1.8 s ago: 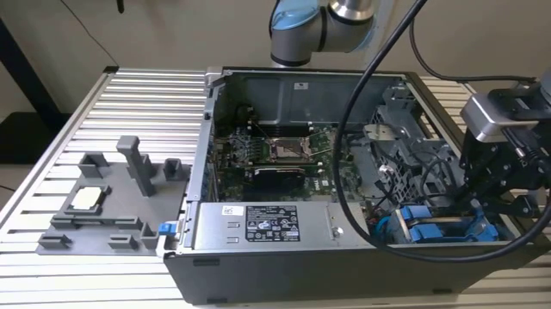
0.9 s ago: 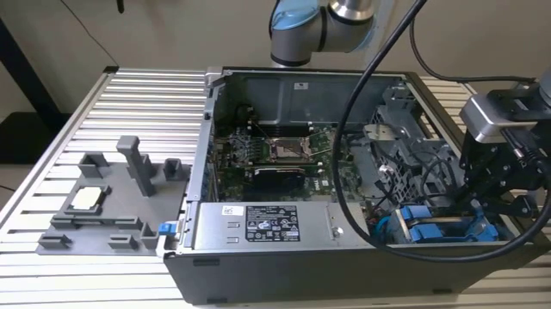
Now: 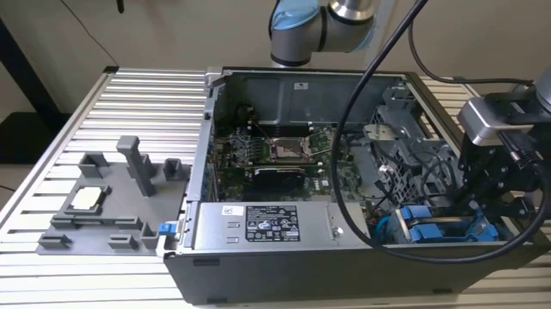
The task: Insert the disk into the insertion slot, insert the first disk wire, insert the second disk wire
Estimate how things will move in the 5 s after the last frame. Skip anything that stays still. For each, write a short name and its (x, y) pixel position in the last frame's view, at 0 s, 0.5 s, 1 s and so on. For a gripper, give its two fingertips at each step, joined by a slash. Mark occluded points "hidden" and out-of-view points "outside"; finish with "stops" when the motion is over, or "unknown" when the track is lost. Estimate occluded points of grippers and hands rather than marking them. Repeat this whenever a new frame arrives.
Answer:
gripper: (458, 200)/(461, 206) (456, 202)/(460, 208) (456, 202)/(459, 208) (455, 199)/(461, 210) (459, 195)/(465, 206) (465, 189)/(471, 200) (470, 183)/(477, 194) (473, 180)/(480, 191) (472, 178)/(479, 189) (467, 171)/(473, 182) (462, 164)/(468, 174)

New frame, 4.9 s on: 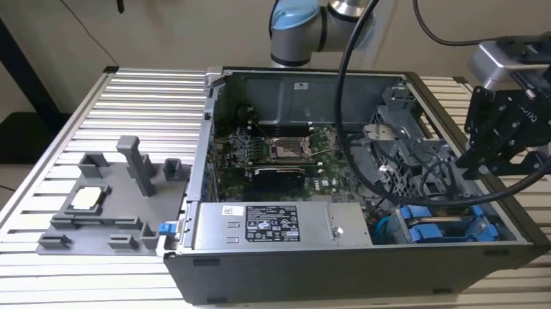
gripper: (462, 165)/(468, 175) (458, 163)/(465, 173) (448, 163)/(454, 173) (436, 163)/(441, 174) (425, 163)/(431, 173) (416, 162)/(421, 172) (414, 159)/(418, 169) (409, 160)/(414, 170) (407, 162)/(412, 172) stops

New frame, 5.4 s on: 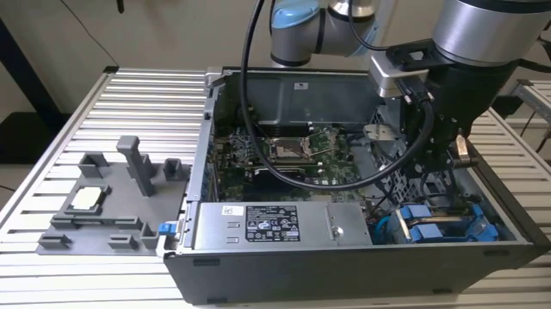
black disk data cable: (392, 160) (392, 159) (393, 159) (393, 159) (397, 160) (402, 162) (406, 163) (409, 164) (412, 165) stops
gripper: (407, 165)/(412, 175) (409, 168)/(411, 172) (409, 168)/(411, 171) (409, 168)/(411, 172) (414, 173)/(416, 176) (420, 178)/(422, 182) (427, 184)/(429, 187) (432, 188)/(435, 192) (436, 190)/(438, 194) (439, 191)/(441, 195) (442, 192)/(445, 196)

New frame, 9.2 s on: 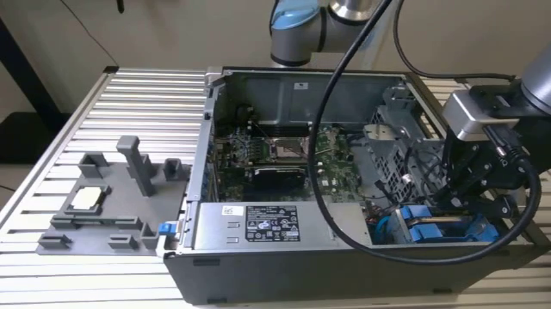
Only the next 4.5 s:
gripper: (441, 200)/(443, 204) (442, 199)/(444, 203) (441, 199)/(443, 203) (441, 201)/(443, 205) (440, 203)/(442, 207) (440, 204)/(442, 208) (439, 204)/(441, 209) (441, 199)/(445, 208) (444, 195)/(449, 204) (449, 190)/(453, 199)

